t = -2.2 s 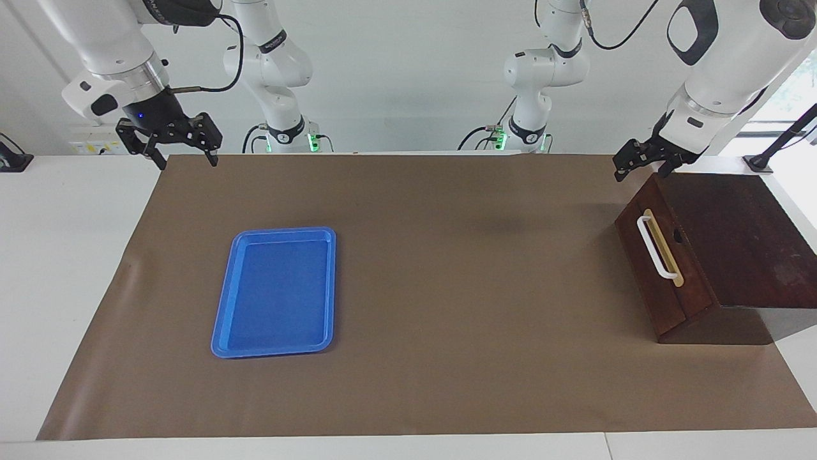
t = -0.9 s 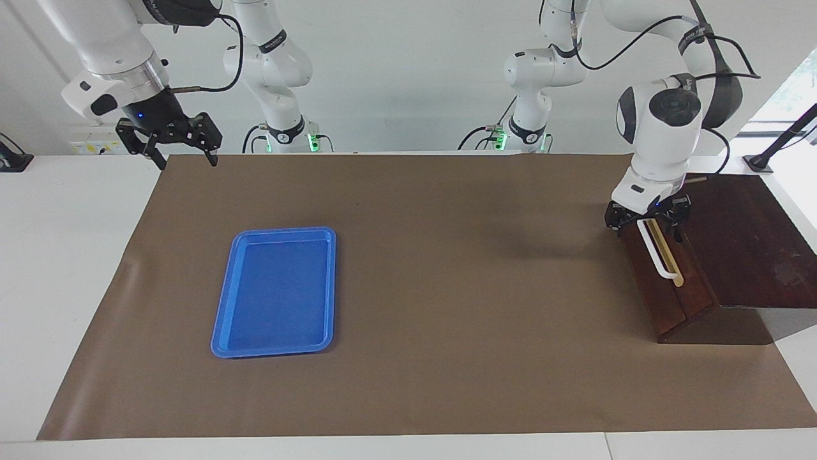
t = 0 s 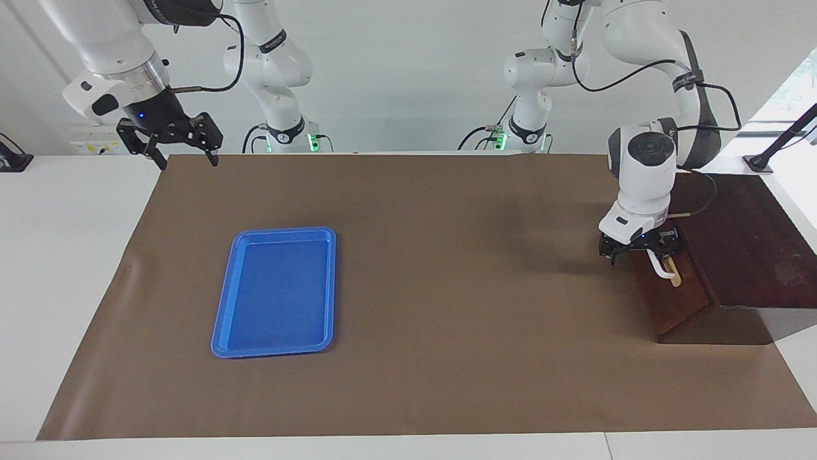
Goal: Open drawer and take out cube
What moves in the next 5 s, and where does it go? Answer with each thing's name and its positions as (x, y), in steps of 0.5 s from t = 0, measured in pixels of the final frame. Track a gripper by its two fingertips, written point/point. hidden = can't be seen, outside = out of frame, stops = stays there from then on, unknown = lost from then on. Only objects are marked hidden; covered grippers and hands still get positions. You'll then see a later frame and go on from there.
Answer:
wooden drawer with white handle: (705, 250) (685, 250) (651, 252) (644, 252) stops
yellow cube: hidden (663, 224) (629, 224) (623, 224) (623, 224) (623, 224) (623, 224) (623, 224) (624, 226) (644, 207) (614, 209)
robot's left gripper: (615, 263)/(657, 261) (594, 270)/(634, 266) (559, 267)/(598, 262) (552, 263)/(590, 257) (576, 246)/(613, 233) (660, 241)/(666, 212) (656, 242)/(643, 211) (641, 244)/(628, 214) (638, 242)/(628, 222) (669, 214)/(658, 195) (636, 222)/(623, 201)
robot's right gripper: (166, 167)/(213, 163) (165, 167)/(213, 163) (166, 167)/(213, 163) (167, 167)/(215, 164) (168, 167)/(215, 164) (168, 167)/(215, 164) (168, 167)/(215, 164) (166, 167)/(214, 164) (175, 165)/(219, 168) (213, 163)/(250, 174) (273, 173)/(294, 195)

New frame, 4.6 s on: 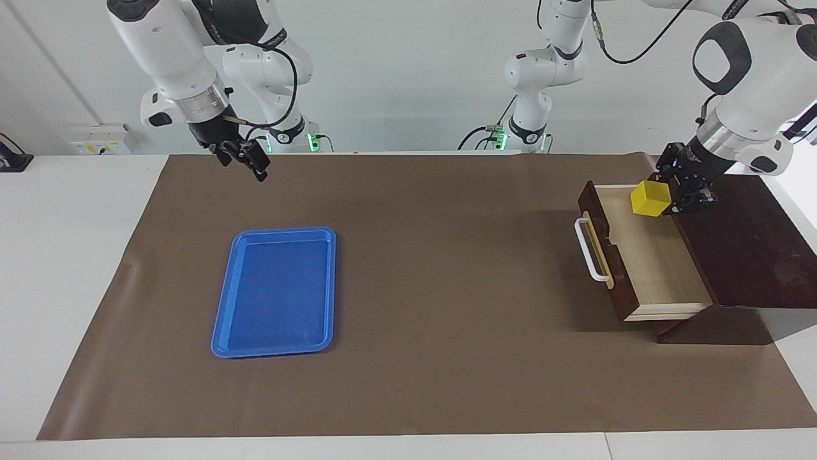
yellow cube: (651, 198) (598, 213) (538, 213) (489, 209) (456, 206) (437, 205) stops
robot's left gripper: (667, 212)/(656, 192) (619, 225)/(604, 205) (553, 230)/(539, 211) (501, 217)/(490, 199) (471, 219)/(459, 202) (454, 215)/(442, 199) (448, 213)/(436, 197) (449, 214)/(438, 198) (452, 216)/(440, 200) (453, 216)/(440, 198) (485, 225)/(463, 198)
robot's right gripper: (230, 164)/(263, 179) (297, 179)/(313, 204) (363, 199)/(373, 227) (383, 198)/(392, 228) (397, 192)/(403, 224) (415, 199)/(424, 231) (422, 200)/(432, 231) (423, 201)/(433, 229) (428, 204)/(434, 223) stops

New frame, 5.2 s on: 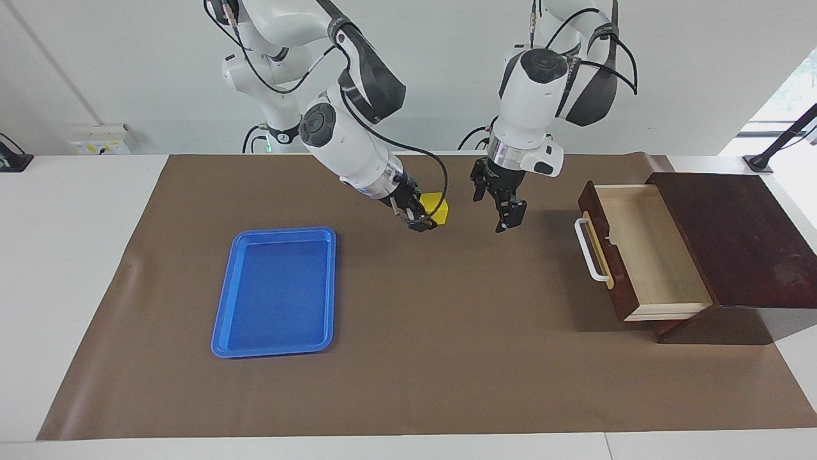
wooden drawer with white handle: (643, 252) (643, 252) (643, 252) (643, 252) (643, 252) (643, 252) (652, 251) (681, 250) (703, 250) stops
yellow cube: (433, 208) (431, 210) (427, 213) (417, 218) (403, 225) (394, 228) (391, 229) (381, 233) (334, 247) (287, 250) (275, 259)
robot's left gripper: (499, 230)/(478, 202) (523, 238)/(502, 209) (525, 239)/(504, 210) (524, 239)/(505, 209) (526, 241)/(512, 211) (580, 252)/(566, 221) (609, 253)/(597, 222) (648, 250)/(634, 219) (668, 246)/(655, 216) (671, 245)/(658, 214) (636, 235)/(633, 204)
robot's right gripper: (426, 208)/(432, 226) (425, 208)/(431, 227) (420, 212)/(425, 231) (413, 217)/(417, 236) (396, 223)/(398, 244) (391, 226)/(393, 247) (388, 227)/(390, 248) (381, 230)/(382, 251) (335, 244)/(336, 266) (285, 246)/(287, 266) (275, 256)/(277, 275)

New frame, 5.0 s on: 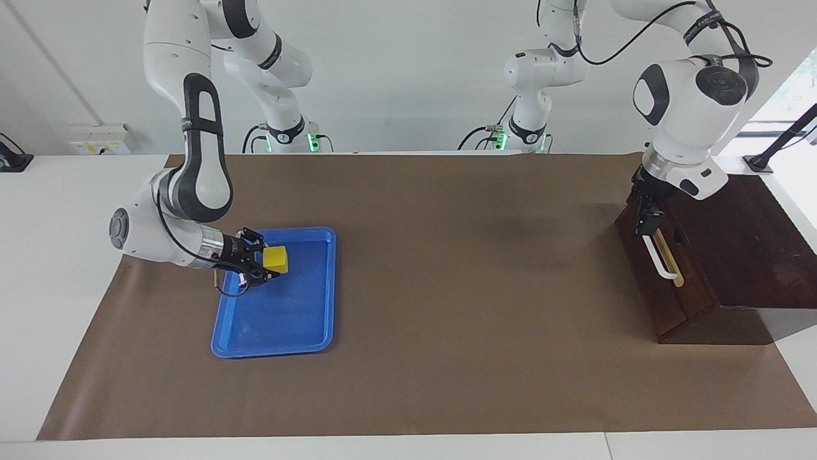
robot's left gripper: (635, 235)/(632, 204) (620, 211)/(634, 184) (605, 178)/(637, 161) (608, 158)/(648, 151) (605, 156)/(646, 153) (608, 151)/(651, 151) (606, 152)/(648, 152) (606, 151)/(649, 152) (614, 128)/(659, 128) (616, 118)/(661, 118) (613, 121)/(658, 121)
robot's right gripper: (275, 256)/(277, 275) (280, 262)/(282, 281) (279, 256)/(281, 285) (275, 252)/(278, 284) (260, 224)/(264, 256) (247, 204)/(264, 229) (219, 179)/(254, 188) (170, 165)/(219, 160) (164, 167)/(214, 160) stops

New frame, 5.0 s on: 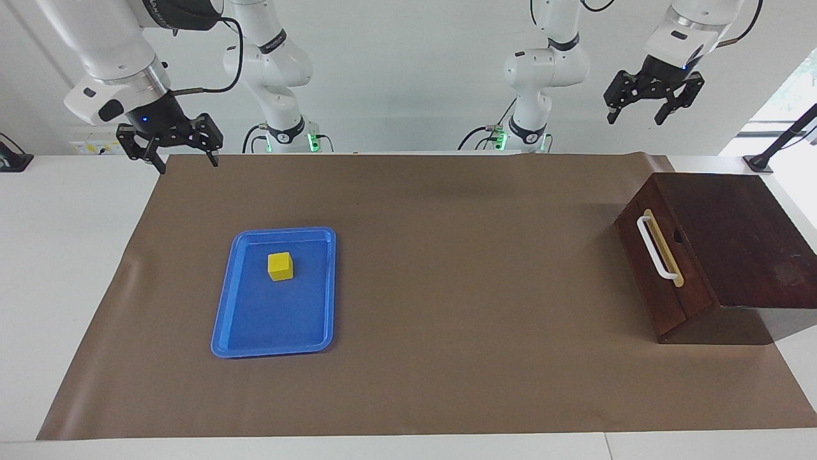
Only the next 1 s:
robot's left gripper: (613, 121)/(657, 122) (596, 147)/(637, 148) (601, 153)/(641, 154)

